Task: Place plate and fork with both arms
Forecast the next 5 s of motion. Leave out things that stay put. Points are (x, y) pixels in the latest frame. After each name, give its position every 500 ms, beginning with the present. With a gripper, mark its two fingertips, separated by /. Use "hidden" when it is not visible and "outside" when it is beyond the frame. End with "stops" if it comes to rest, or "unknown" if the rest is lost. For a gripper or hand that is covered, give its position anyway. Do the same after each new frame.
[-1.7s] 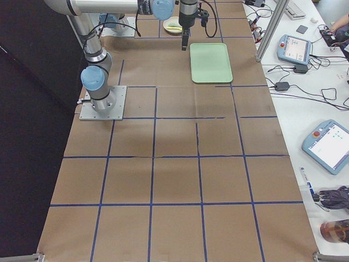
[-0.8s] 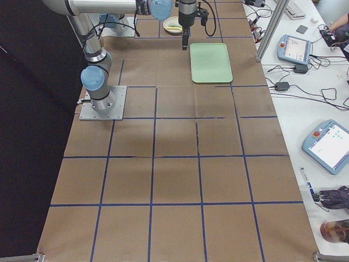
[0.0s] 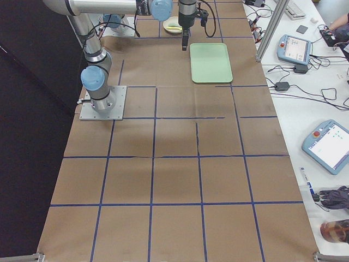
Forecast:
cream round plate: (174, 25) (174, 25) (174, 25) (174, 25) (174, 25) (174, 25) (174, 25) (176, 26) (180, 27) (189, 34) (200, 44)
yellow plastic fork: (175, 28) (175, 28) (175, 28) (175, 28) (175, 28) (175, 28) (175, 28) (176, 29) (181, 31) (189, 38) (200, 48)
pale green spoon: (176, 25) (176, 25) (176, 25) (176, 25) (176, 25) (176, 25) (175, 25) (177, 26) (181, 28) (190, 35) (201, 44)
robot's left gripper: (181, 0)/(180, 6) outside/(180, 4) (180, 3)/(178, 8) (181, 10)/(178, 15) (179, 14)/(177, 17) (179, 16)/(176, 19) (179, 18)/(177, 20) (178, 19)/(178, 19) (180, 19)/(180, 19) (187, 25)/(187, 25) (198, 37)/(198, 37)

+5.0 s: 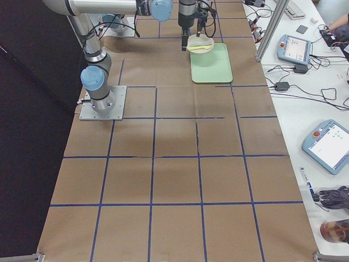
cream round plate: (200, 44) (205, 51) (209, 58) stops
yellow plastic fork: (200, 47) (205, 55) (209, 62) stops
pale green spoon: (201, 44) (205, 51) (210, 58) stops
robot's left gripper: (198, 36)/(198, 37) (205, 45)/(206, 45) (208, 50)/(208, 50) (208, 50)/(208, 50) (205, 46)/(205, 48) (195, 16)/(196, 22) outside outside outside outside outside
robot's right gripper: (185, 39)/(184, 50) (185, 39)/(184, 50) (185, 39)/(184, 50) (185, 40)/(184, 50) (185, 39)/(184, 50) (185, 39)/(184, 50) (185, 39)/(184, 50) (190, 40)/(189, 51) (206, 37)/(206, 47) (211, 40)/(212, 50) (210, 50)/(210, 59)

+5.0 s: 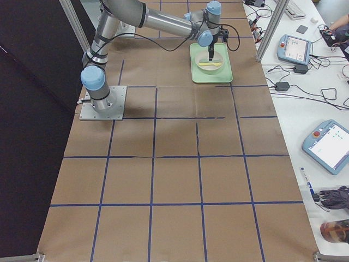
yellow plastic fork: (210, 64) (210, 64) (210, 64) (210, 64) (210, 64) (210, 64) (211, 63) (212, 61) (214, 63) (215, 67) (216, 72)
robot's right gripper: (210, 50)/(210, 59) (210, 56)/(210, 62) (209, 58)/(209, 63) (208, 60)/(208, 64) (207, 61)/(207, 66) (207, 62)/(207, 67) (207, 63)/(207, 66) (209, 62)/(209, 64) (210, 58)/(210, 60) (213, 62)/(213, 64) (213, 71)/(213, 73)

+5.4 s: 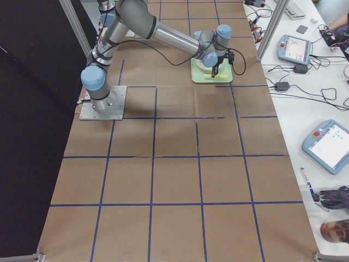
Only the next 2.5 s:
robot's right gripper: (213, 75)/(213, 77) (213, 72)/(212, 78) (211, 61)/(211, 71) (202, 50)/(202, 60) (187, 42)/(186, 53) (183, 40)/(182, 51)

